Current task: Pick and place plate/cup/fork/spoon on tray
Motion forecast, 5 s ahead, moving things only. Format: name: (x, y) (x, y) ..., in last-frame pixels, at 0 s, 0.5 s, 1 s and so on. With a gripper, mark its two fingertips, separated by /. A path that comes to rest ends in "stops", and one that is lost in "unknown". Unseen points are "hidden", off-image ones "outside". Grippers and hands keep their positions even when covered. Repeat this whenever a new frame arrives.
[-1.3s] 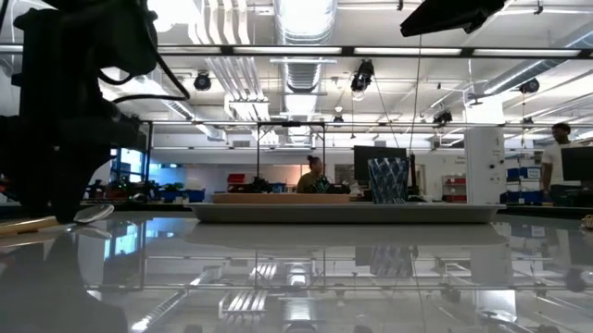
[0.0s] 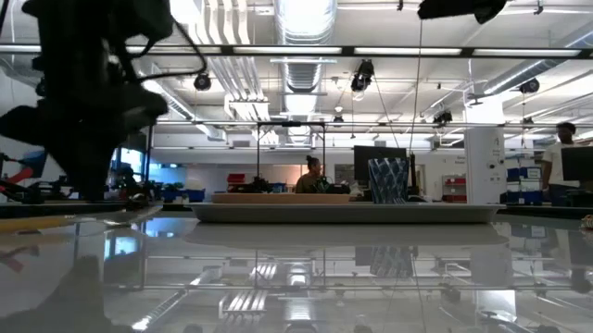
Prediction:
spoon with wooden handle: (72, 220) (73, 221) (74, 221) (74, 222) (76, 219) (102, 196) (184, 131) (266, 59) (298, 26) (314, 12) (319, 9)
left gripper: (89, 198)/(97, 201) (80, 207)/(91, 211) (70, 215)/(85, 221) (63, 223)/(79, 228) (72, 224)/(79, 226) (112, 196)/(118, 198) (201, 121)/(205, 124) (278, 44)/(281, 47) (299, 14)/(303, 16) (310, 1)/(315, 3) (313, 0)/(318, 1)
right gripper: (418, 11)/(421, 18) (421, 8)/(424, 15) (424, 6)/(427, 12) (427, 4)/(430, 10) (427, 4)/(430, 10) (427, 3)/(430, 10) (426, 2)/(429, 9) (423, 0)/(425, 2) (373, 1)/(380, 10) (332, 16)/(343, 31) (314, 30)/(327, 47)

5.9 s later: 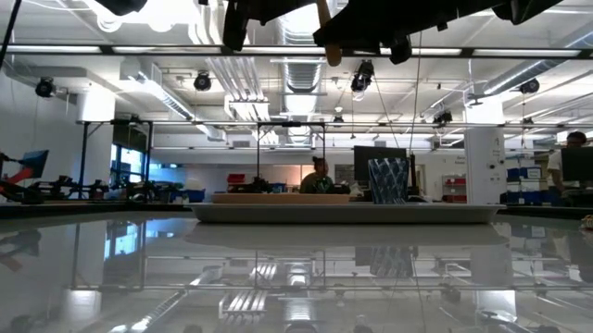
spoon with wooden handle: (323, 9) (343, 11) (361, 7) (380, 4) (356, 7) (350, 11) (344, 14) (324, 41) (322, 61) (326, 65) (326, 66)
left gripper: (311, 0)/(317, 2) (306, 7)/(313, 11) outside outside outside outside (313, 0)/(324, 0) (308, 16)/(316, 12) (305, 35)/(311, 27) (306, 40)/(313, 30) (307, 41)/(314, 31)
right gripper: (313, 36)/(323, 46) (336, 33)/(344, 47) (349, 18)/(358, 29) (361, 4)/(372, 11) (336, 13)/(347, 22) (335, 21)/(340, 34) (334, 28)/(333, 46) (331, 42)/(335, 61) (328, 39)/(335, 58) (314, 53)/(328, 62) (315, 58)/(325, 64)

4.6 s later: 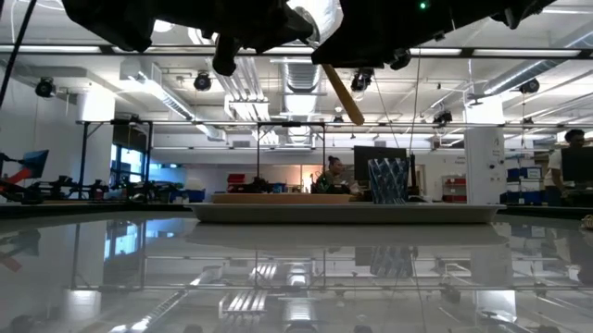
spoon with wooden handle: (326, 66) (326, 66) (332, 64) (338, 64) (342, 68) (358, 100) (380, 151) hidden hidden hidden hidden
right gripper: (311, 57)/(326, 64) (316, 58)/(325, 64) (317, 58)/(327, 65) (318, 59)/(327, 66) (322, 63)/(330, 70) (339, 98)/(346, 104) (365, 154)/(371, 155) (367, 176)/(374, 177) (368, 198)/(377, 199) (369, 208)/(379, 209) (366, 204)/(378, 204)

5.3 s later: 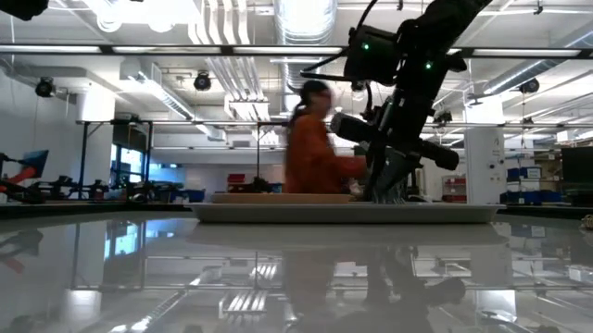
left gripper: outside outside outside outside outside outside outside (126, 65)/(173, 71) (94, 69)/(137, 77) (78, 73)/(119, 80) (73, 75)/(114, 81)
right gripper: (362, 199)/(376, 195) (372, 208)/(382, 209) (374, 209)/(385, 209) (366, 174)/(372, 177) (331, 88)/(336, 93) (356, 64)/(361, 69) (381, 40)/(386, 46) (404, 22)/(412, 30) (426, 11)/(442, 23) (451, 10)/(466, 27) (469, 28)/(484, 45)

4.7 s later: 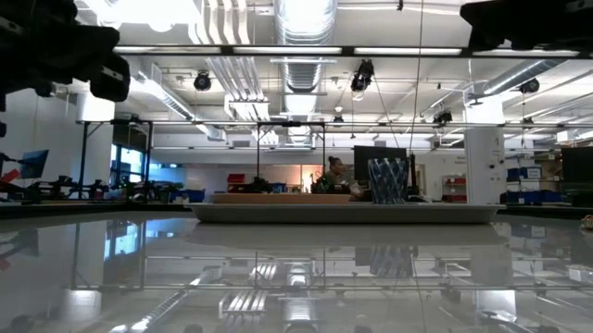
left gripper: (72, 74)/(113, 80) (73, 75)/(114, 82) (74, 76)/(115, 83) (78, 84)/(118, 91) (82, 91)/(121, 99) (85, 99)/(123, 107) (89, 107)/(125, 114) (92, 115)/(127, 122) (95, 122)/(130, 129) (96, 126)/(131, 132) (97, 130)/(132, 136)
right gripper: (461, 11)/(474, 30) (475, 39)/(490, 55) (489, 67)/(505, 80) (487, 73)/(504, 86) (485, 79)/(503, 92) stops

